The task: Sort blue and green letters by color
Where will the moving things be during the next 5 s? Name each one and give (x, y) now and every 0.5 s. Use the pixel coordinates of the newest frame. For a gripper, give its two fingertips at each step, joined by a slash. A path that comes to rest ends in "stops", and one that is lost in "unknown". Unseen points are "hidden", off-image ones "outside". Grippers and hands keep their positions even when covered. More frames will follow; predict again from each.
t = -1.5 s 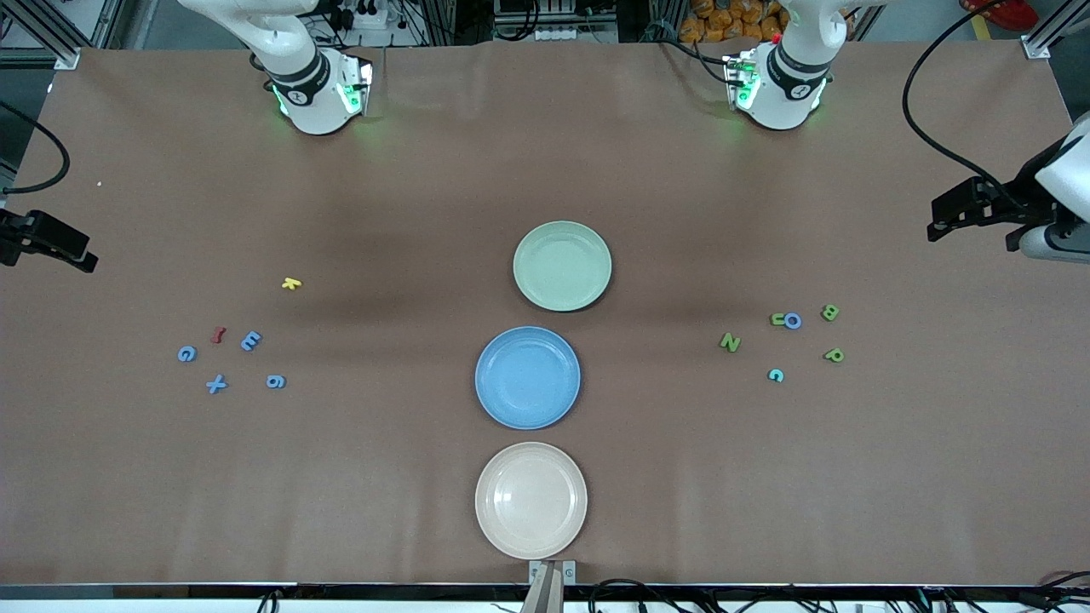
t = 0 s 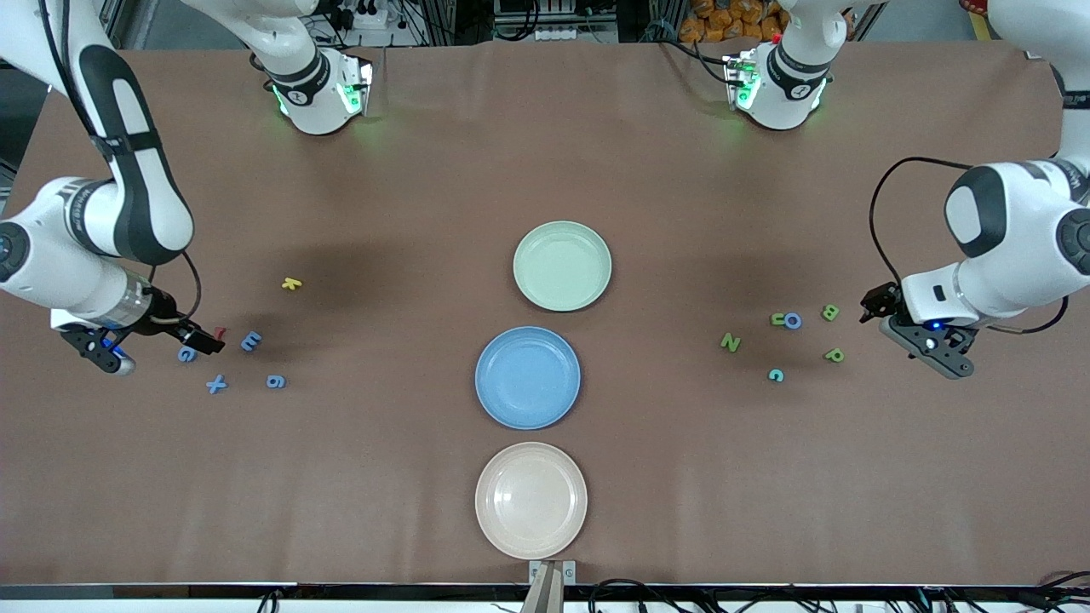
blue letter E: (250, 341) (250, 341) (250, 341) (250, 341) (250, 341) (250, 341) (249, 349) (319, 352) (388, 355) (452, 360) (493, 371)
green letter P: (835, 354) (835, 354) (835, 354) (835, 354) (835, 354) (835, 354) (834, 354) (816, 346) (798, 338) (783, 332) hidden
robot's left gripper: (865, 322)/(910, 354) (851, 335)/(888, 371) (843, 345)/(876, 380) (837, 347)/(867, 379) (834, 348)/(861, 376) (830, 346)/(855, 373) (835, 357)/(847, 369) (834, 361)/(844, 371) (815, 347)/(827, 356) (767, 326)/(780, 331) (714, 312)/(727, 316)
robot's right gripper: (186, 322)/(219, 346) (205, 323)/(230, 354) (218, 325)/(242, 355) (239, 324)/(259, 348) (250, 334)/(260, 345) (252, 336)/(260, 344) (247, 346)/(257, 352) (294, 362)/(306, 365) (363, 365)/(376, 365) (445, 382)/(458, 379) (500, 387)/(512, 383)

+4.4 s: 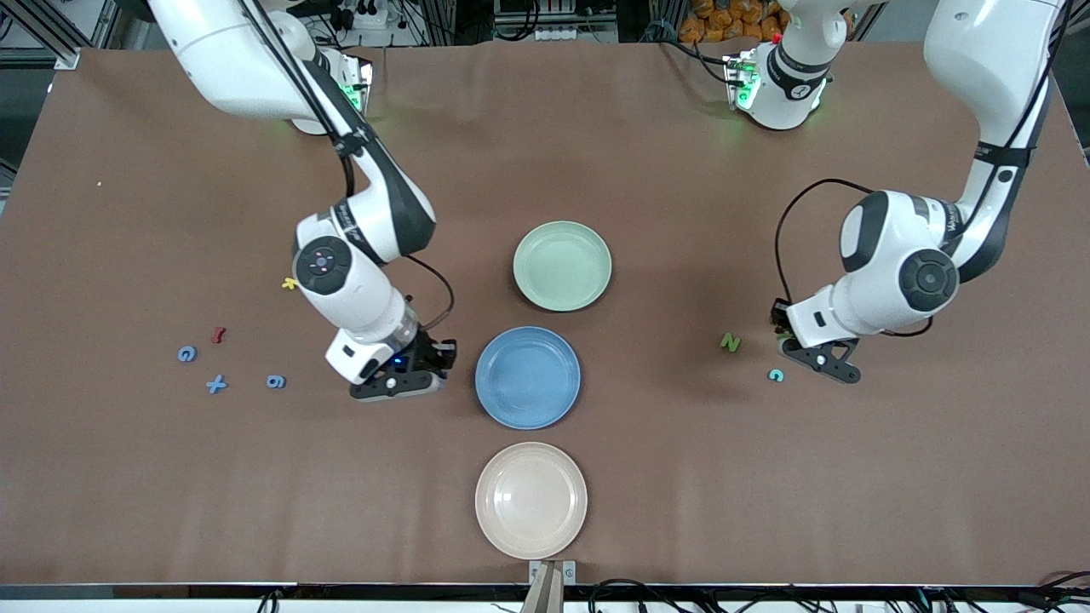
blue letter E: (445, 358) (485, 369) (526, 381) stops
green letter P: (783, 332) hidden hidden hidden hidden hidden (564, 281) stops
robot's left gripper: (778, 329)/(791, 335) (726, 315)/(739, 319) (668, 295)/(682, 297) (596, 266)/(610, 266) (567, 264)/(587, 264) (574, 288)/(621, 283) (644, 313)/(693, 322) (712, 325)/(752, 344) (712, 326)/(742, 342) stops
robot's right gripper: (430, 376)/(444, 374) (493, 390)/(506, 386) (501, 383)/(527, 375) (426, 388)/(474, 380) (319, 387)/(369, 390) (205, 401)/(254, 402) (205, 393)/(251, 393) (235, 380)/(277, 382) (255, 379)/(290, 382) (266, 382)/(282, 384) (268, 383)/(285, 384)

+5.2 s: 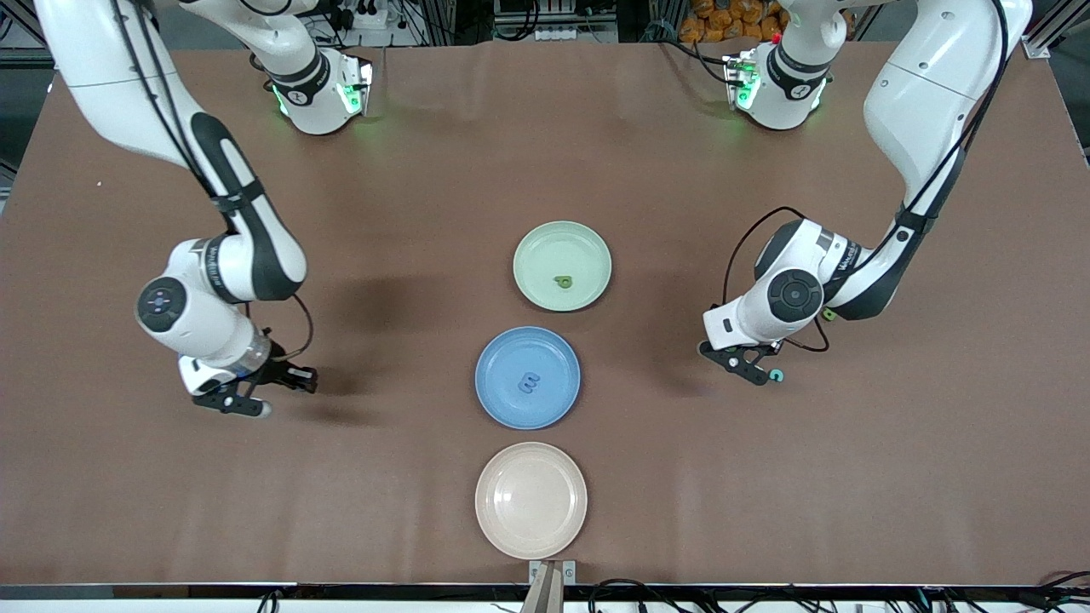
robot's left gripper: (718, 330)/(745, 345) (716, 331)/(741, 345) (721, 337)/(735, 344) (699, 330)/(714, 336) (628, 292)/(644, 294) (579, 254)/(594, 253) (570, 257)/(601, 255) (628, 285)/(677, 289) (731, 303)/(777, 325) (780, 303)/(816, 336) (787, 301)/(815, 339)
robot's right gripper: (293, 385)/(309, 388) (377, 382)/(393, 386) (450, 375)/(467, 377) (495, 368)/(511, 370) (490, 359)/(528, 369) (412, 385)/(452, 399) (285, 402)/(328, 410) (198, 406)/(245, 403) (179, 388)/(224, 382) (200, 380)/(243, 374) (207, 381)/(237, 377)

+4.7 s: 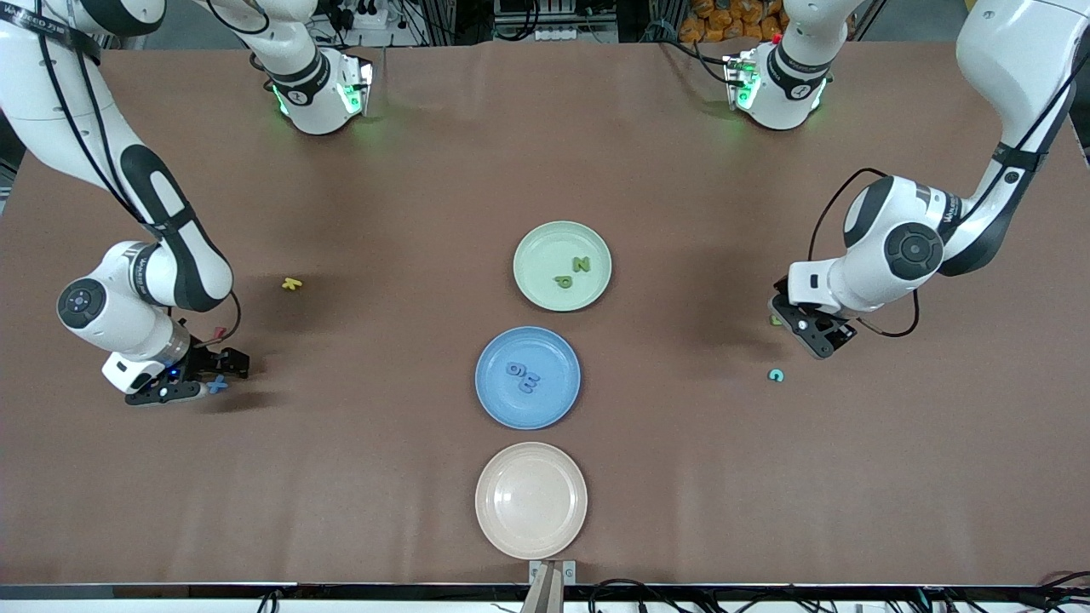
blue letter X: (216, 385) (217, 385) (221, 387) (221, 387) (221, 387) (221, 387) (222, 390) (258, 394) (331, 395) (402, 397) (445, 386)
robot's left gripper: (781, 303)/(814, 338) (784, 302)/(811, 341) (775, 299)/(800, 336) (769, 303)/(789, 337) (770, 305)/(785, 335) (772, 303)/(786, 331) (776, 307)/(788, 332) (767, 311)/(775, 328) (770, 315)/(775, 326) (770, 318)/(775, 329) (735, 327)/(743, 337)
robot's right gripper: (201, 380)/(243, 374) (207, 382)/(237, 377) (214, 382)/(229, 380) (208, 384)/(233, 380) (207, 386)/(236, 382) (211, 388)/(232, 385) (212, 391)/(231, 388) (241, 398)/(261, 398) (310, 403)/(329, 408) (394, 395)/(413, 399) (476, 376)/(496, 377)

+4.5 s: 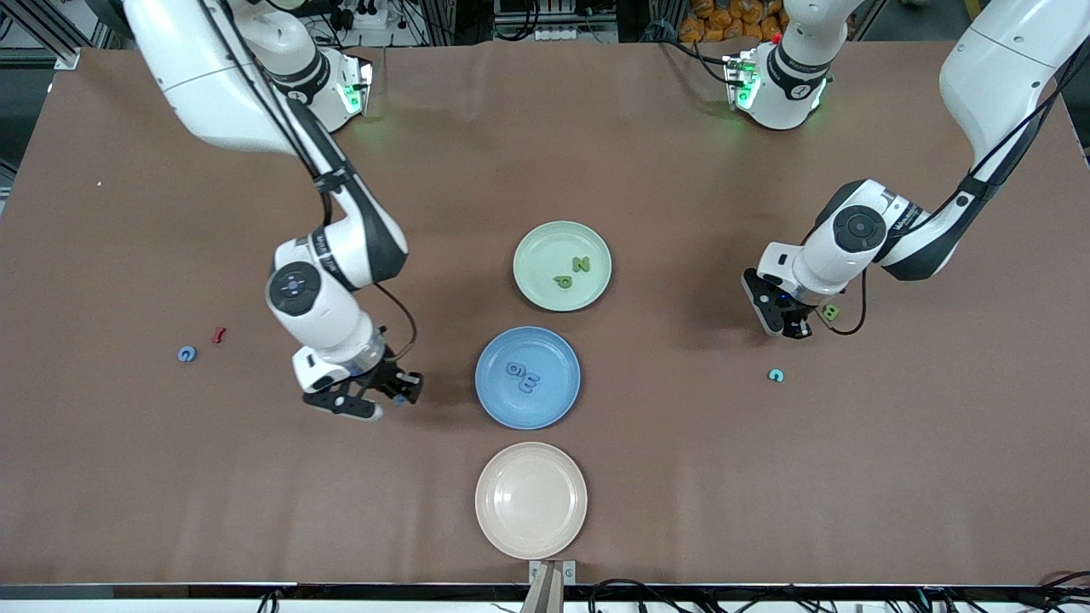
blue letter X: (402, 397) (445, 386) (488, 375) (515, 368) stops
robot's left gripper: (770, 318)/(775, 329) (736, 327)/(744, 337) (636, 298)/(647, 305) (577, 263)/(589, 269) (584, 272)/(616, 282) (662, 307)/(708, 318) (747, 321)/(796, 336) (778, 313)/(824, 329) (805, 303)/(847, 323) (807, 296)/(847, 321) (824, 297)/(858, 321)
robot's right gripper: (393, 395)/(412, 399) (475, 376)/(495, 378) (496, 360)/(529, 365) (432, 375)/(477, 383) (309, 400)/(353, 410) (183, 385)/(224, 397) (146, 350)/(185, 363) (161, 340)/(199, 353) (171, 343)/(203, 355) (180, 350)/(194, 354) (178, 362)/(193, 366)

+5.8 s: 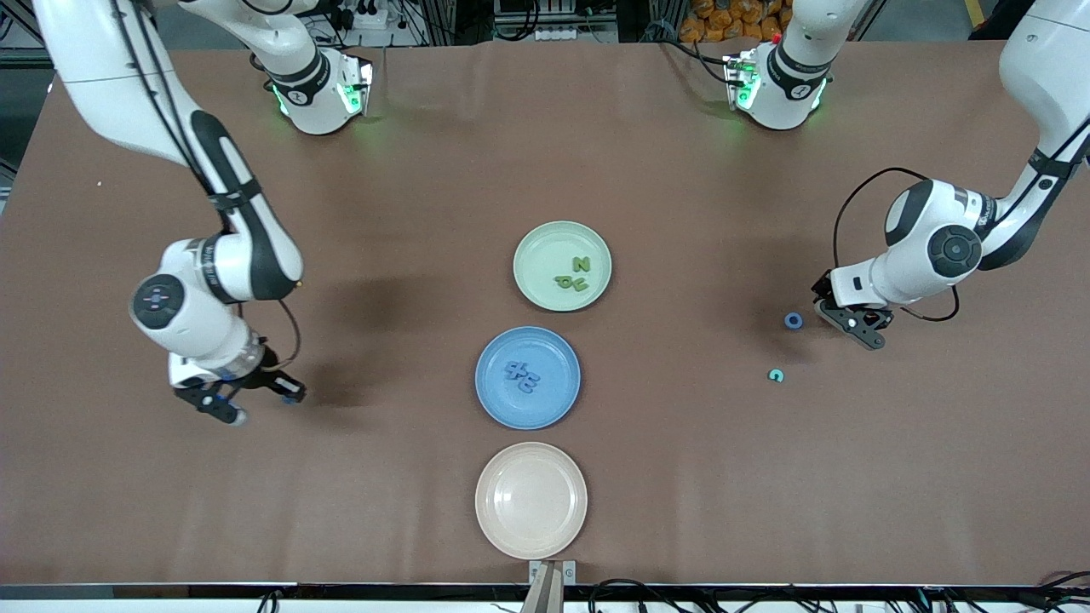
round blue letter G: (291, 397) (371, 394) (451, 392) (501, 392) stops
robot's left gripper: (818, 301)/(847, 322) (817, 302)/(843, 321) (817, 304)/(841, 321) (822, 309)/(837, 319) (828, 320)/(839, 328) (813, 337)/(826, 345) (713, 326)/(726, 332) (616, 303)/(629, 306) (569, 290)/(583, 292) (551, 280)/(566, 281) (536, 286)/(581, 289)
robot's right gripper: (289, 390)/(302, 398) (398, 399)/(413, 405) (469, 395)/(485, 398) (507, 377)/(526, 381) (488, 373)/(528, 384) (400, 397)/(441, 410) (272, 418)/(317, 428) (162, 408)/(211, 416) (84, 365)/(143, 373) (43, 296)/(111, 305) (52, 257)/(127, 261)

